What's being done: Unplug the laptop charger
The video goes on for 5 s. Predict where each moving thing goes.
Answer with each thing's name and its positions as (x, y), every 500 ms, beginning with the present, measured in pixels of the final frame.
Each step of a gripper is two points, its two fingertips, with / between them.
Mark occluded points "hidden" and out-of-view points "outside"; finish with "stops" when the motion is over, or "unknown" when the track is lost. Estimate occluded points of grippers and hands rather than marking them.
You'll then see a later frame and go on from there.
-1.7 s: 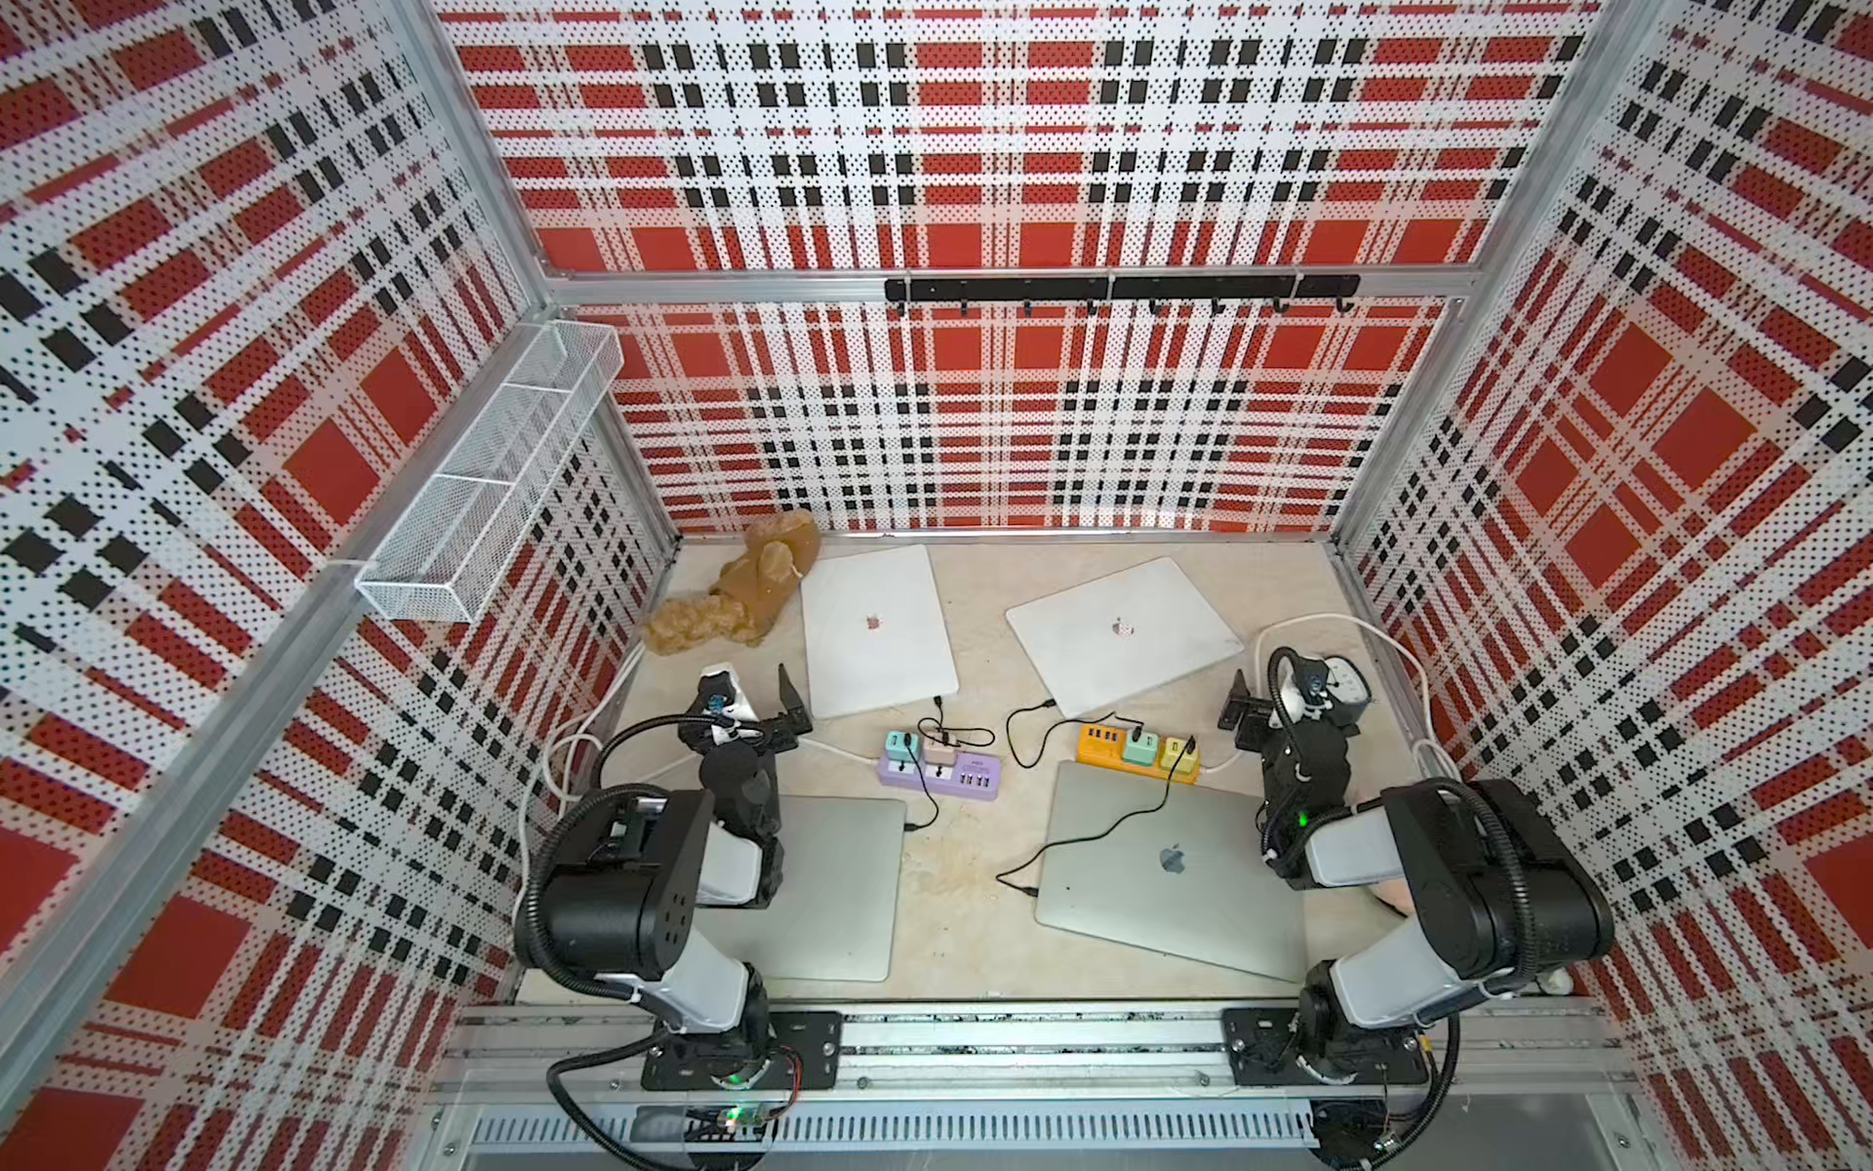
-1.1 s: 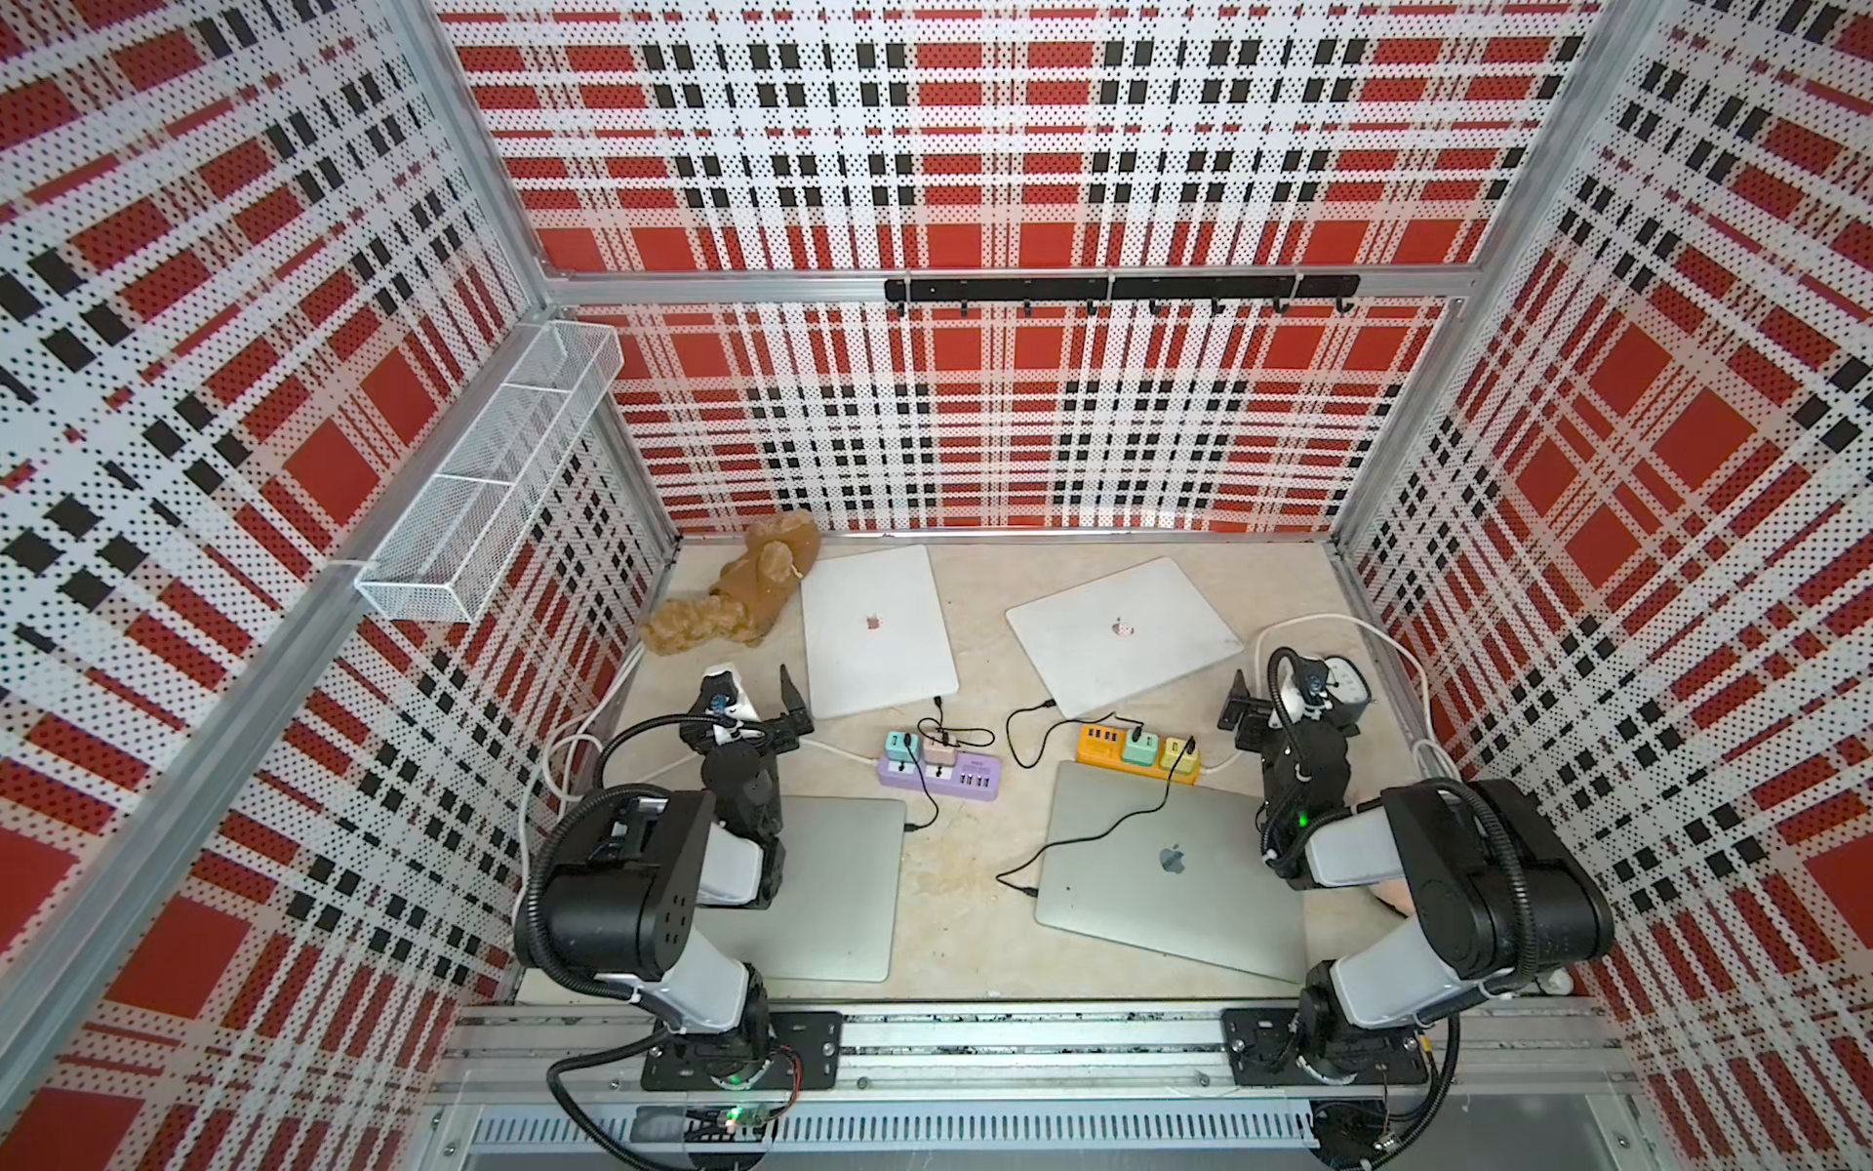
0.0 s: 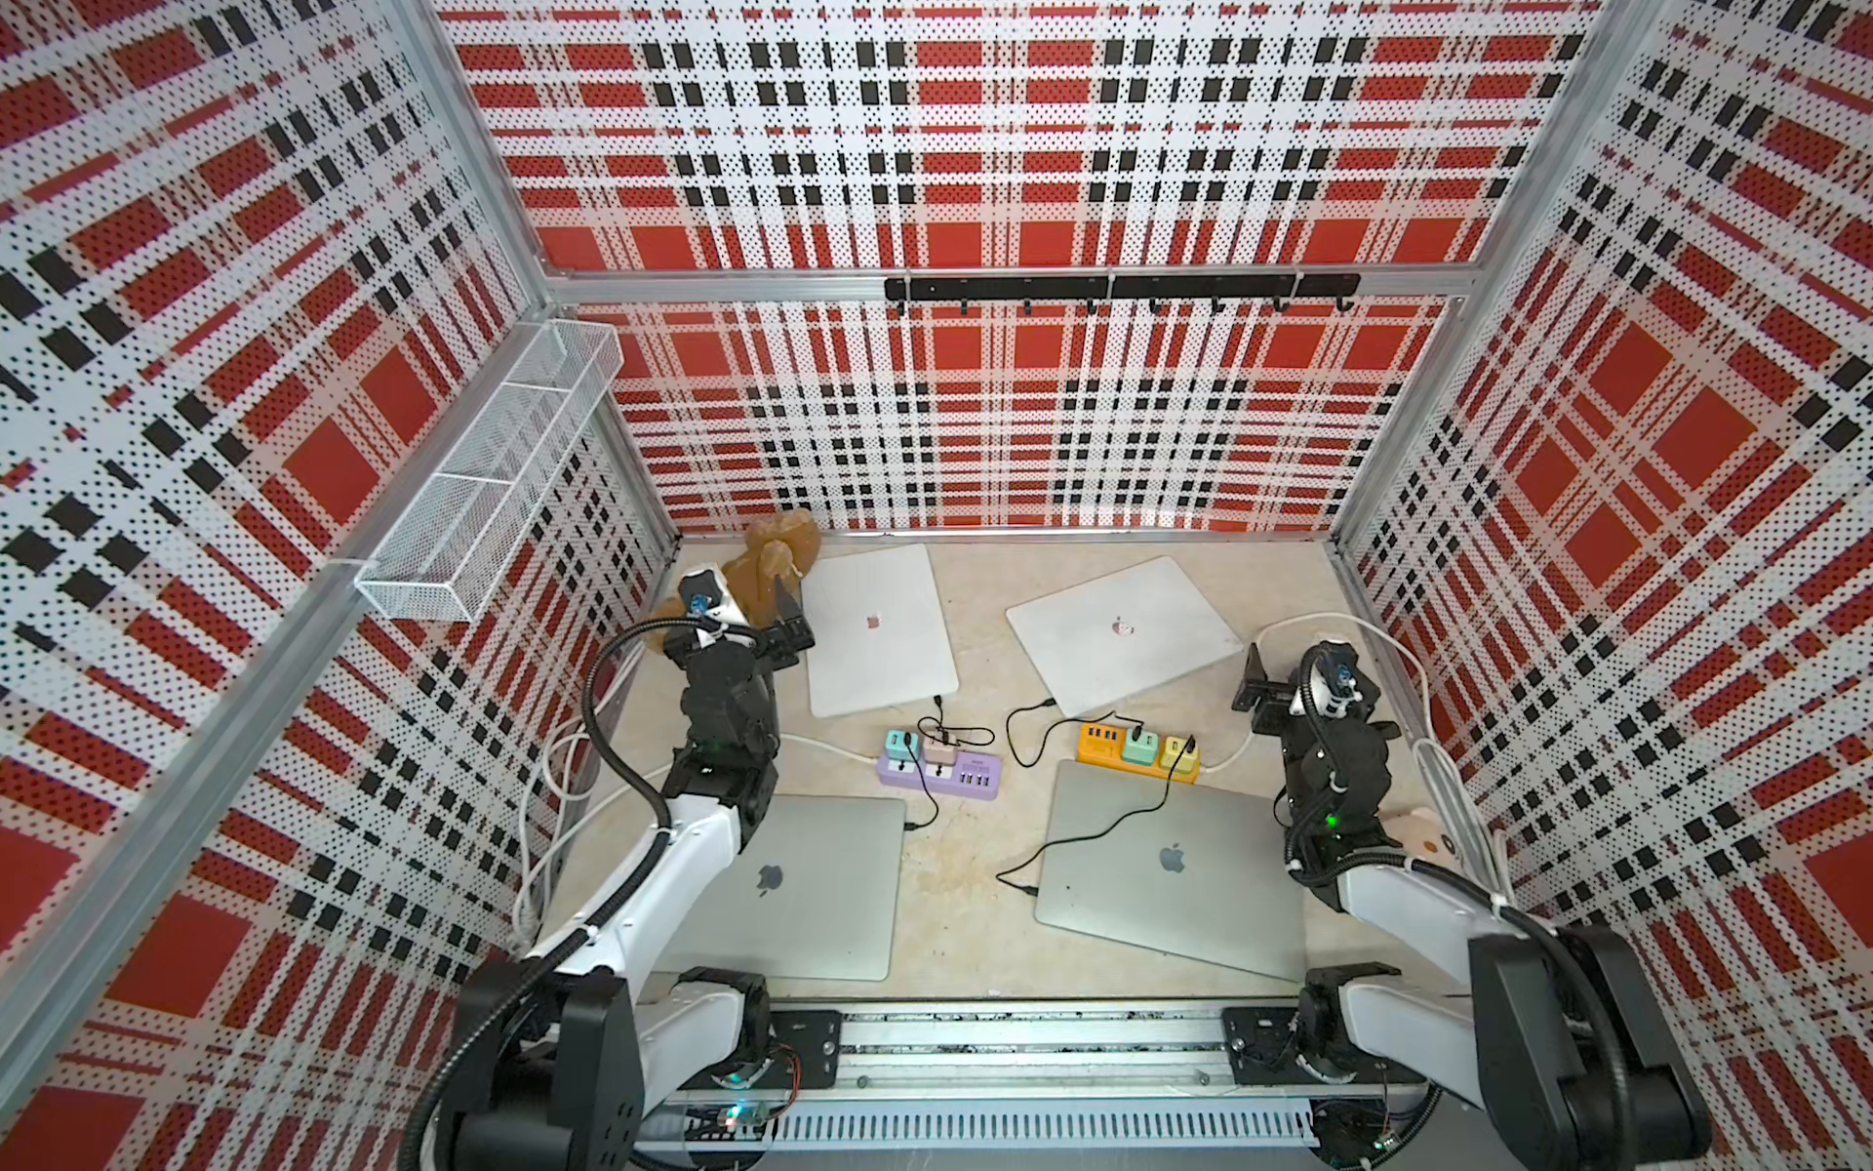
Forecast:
robot's left gripper: (700, 605)/(779, 582) (769, 659)/(842, 641) (797, 700)/(855, 682) (833, 744)/(854, 736) (854, 786)/(855, 786) (868, 826)/(869, 825) (873, 835)/(874, 834) stops
robot's right gripper: (1249, 648)/(1331, 655) (1162, 645)/(1240, 622) (1027, 757)/(1085, 696) (941, 848)/(971, 769) (931, 867)/(942, 802) (924, 858)/(930, 815) (911, 849)/(914, 819) stops

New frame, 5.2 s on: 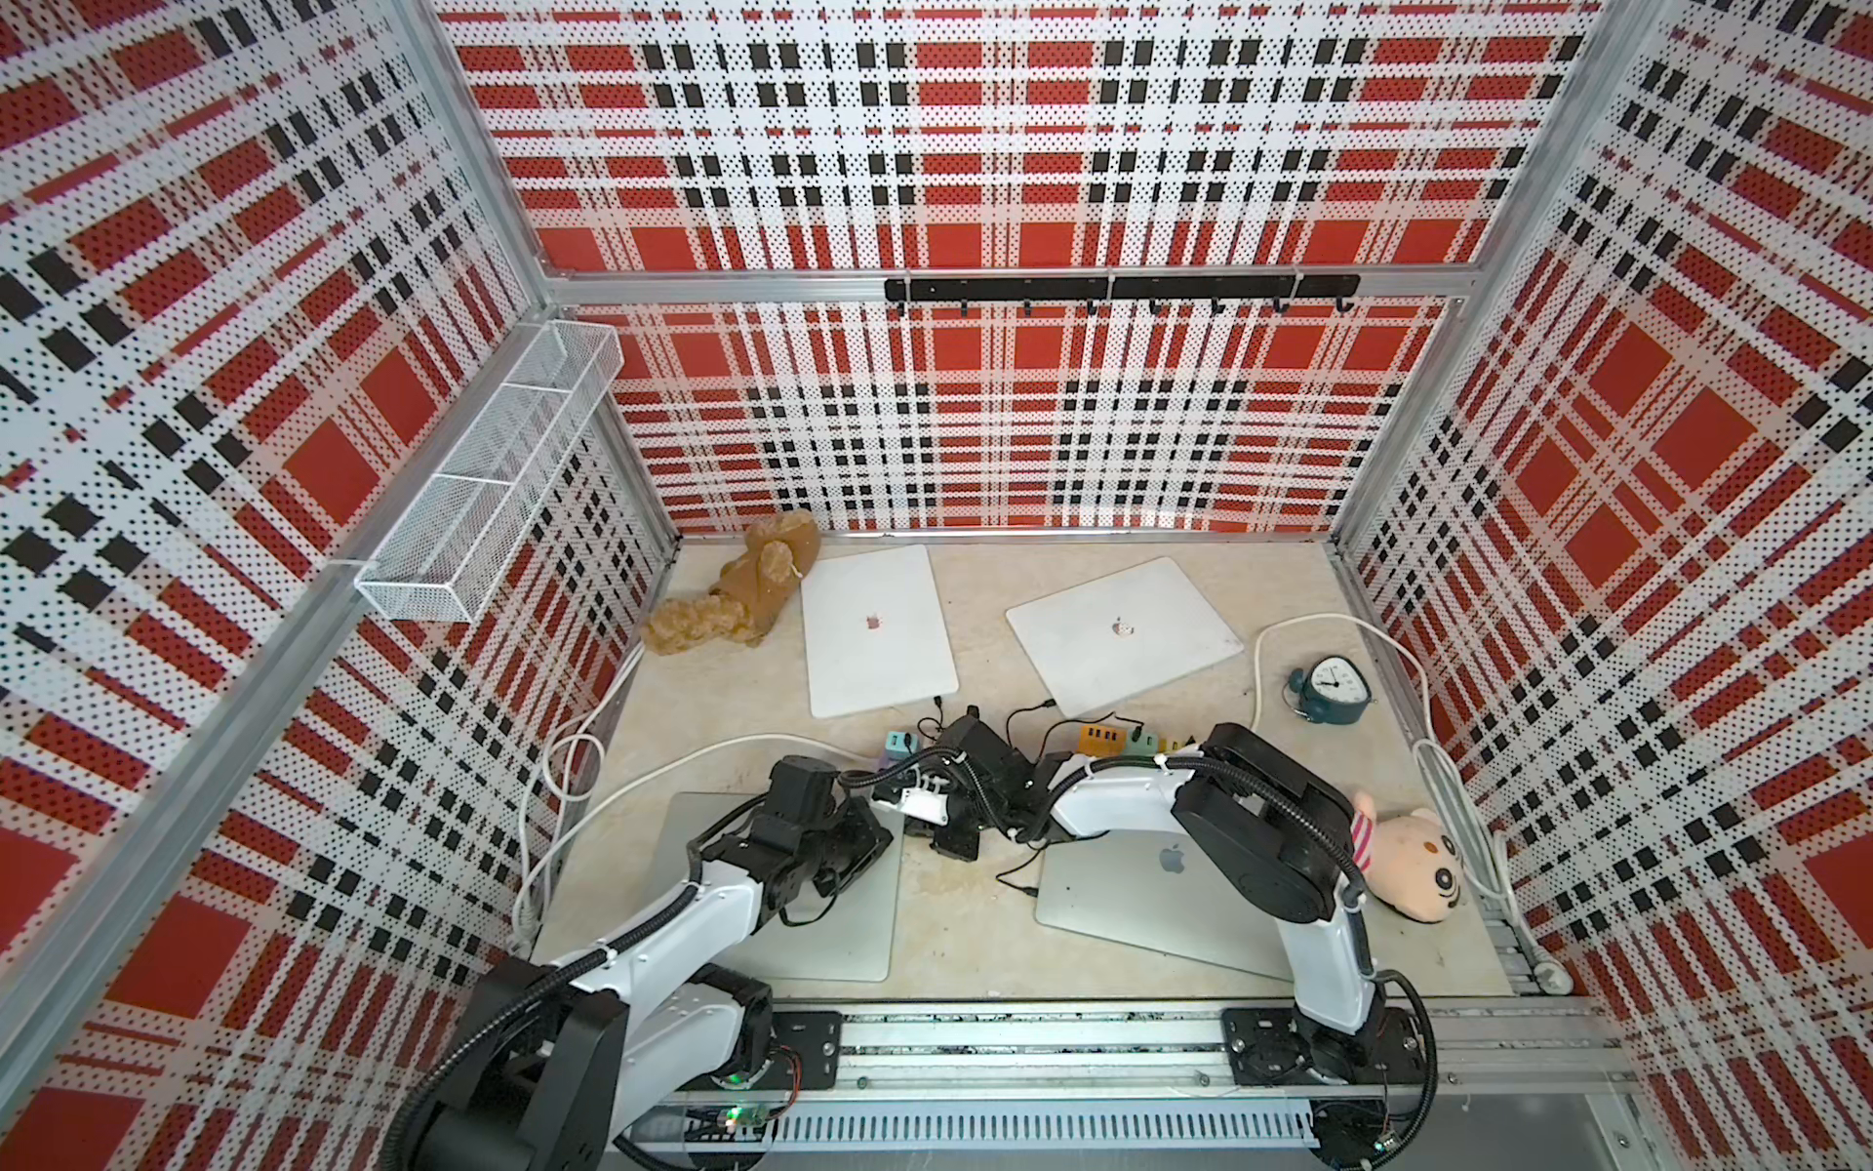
robot's left gripper: (887, 839)/(887, 838) (887, 839)/(887, 838) (887, 839)/(887, 838) (887, 839)/(888, 838) (887, 839)/(888, 838) (882, 840)/(883, 839) (877, 790)/(878, 789) (856, 753)/(885, 739) (863, 714)/(902, 711) (870, 732)/(907, 733) (865, 706)/(902, 705)
robot's right gripper: (907, 834)/(908, 827) (909, 832)/(910, 826) (912, 830)/(912, 824) (914, 829)/(915, 823) (921, 830)/(922, 824) (922, 840)/(924, 822) (930, 818)/(937, 789) (954, 755)/(977, 730) (970, 753)/(995, 741) (972, 758)/(996, 749) (966, 764)/(990, 755)

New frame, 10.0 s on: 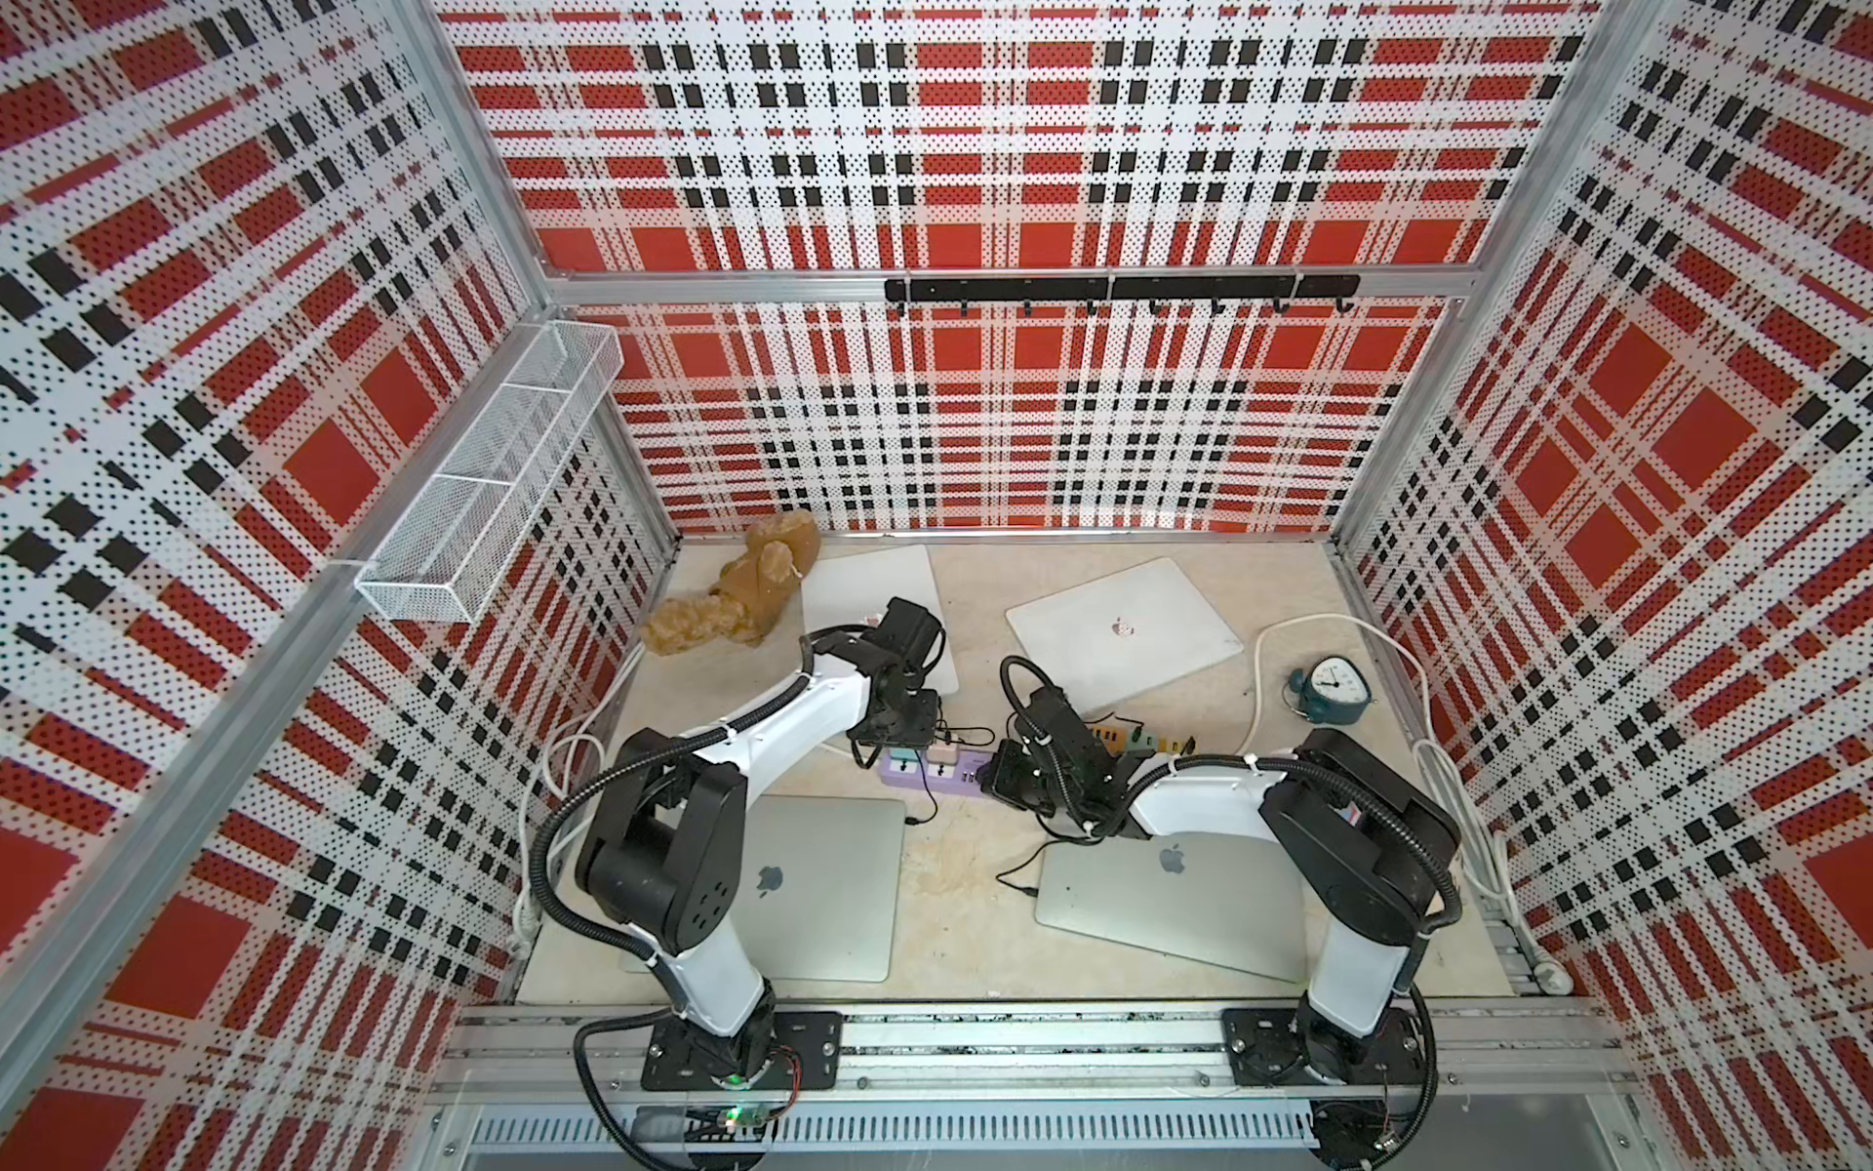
black cable of teal charger: (928, 782) (925, 782) (923, 782) (922, 782) (920, 781) (911, 777) (900, 783) (899, 802) (915, 837) (936, 883) (937, 907)
robot's left gripper: (893, 735)/(922, 736) (889, 734)/(918, 733) (888, 732)/(917, 731) (887, 735)/(916, 735) (885, 734)/(914, 734) (878, 731)/(907, 731) (868, 724)/(898, 723) (866, 749)/(898, 747) (878, 795)/(910, 792) (906, 829)/(937, 826) (903, 838)/(935, 834)
robot's right gripper: (979, 777)/(979, 778) (975, 775)/(976, 775) (976, 774)/(976, 774) (975, 773)/(976, 774) (975, 773)/(976, 773) (974, 773)/(975, 773) (971, 772)/(971, 773) (966, 753)/(966, 753) (992, 747)/(992, 747) (1011, 747)/(1012, 747) (1027, 749)/(1027, 750)

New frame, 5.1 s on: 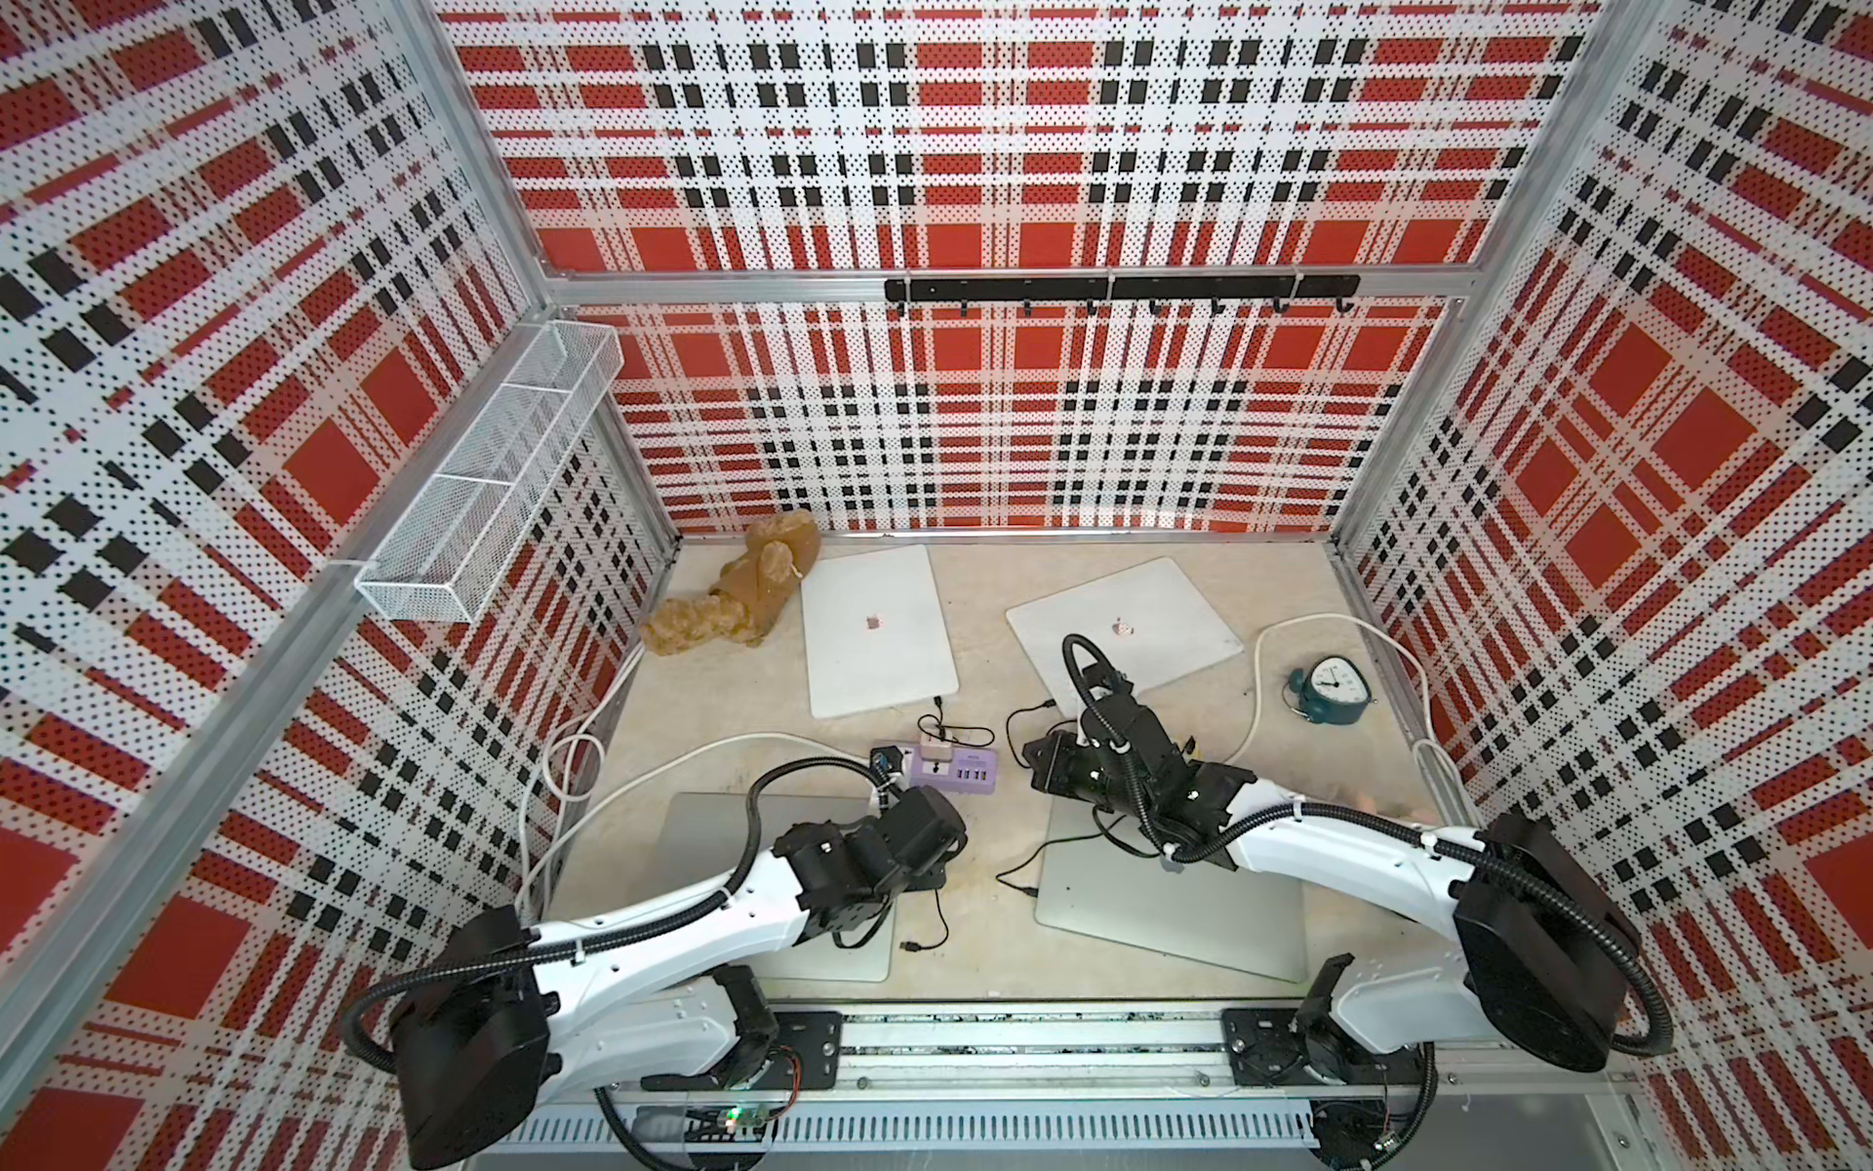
black cable of teal charger: (936, 910) (928, 925) (935, 933) (938, 942) stops
robot's left gripper: (901, 843)/(932, 840) (897, 853)/(927, 849) (908, 862)/(938, 858) (908, 865)/(941, 861) (910, 859)/(949, 854) (870, 757)/(886, 751) (837, 706)/(847, 701) (873, 684)/(877, 682) (890, 677)/(892, 676) (917, 682)/(918, 681) (927, 673)/(928, 673)
robot's right gripper: (1027, 749)/(1028, 750) (1027, 749)/(1027, 750) (1025, 754)/(1026, 755) (1022, 751)/(1023, 751) (1022, 751)/(1023, 751) (1022, 735)/(1023, 735) (976, 684)/(982, 685) (932, 669)/(945, 671) (934, 686)/(952, 688) (958, 710)/(978, 712) (955, 706)/(977, 708)

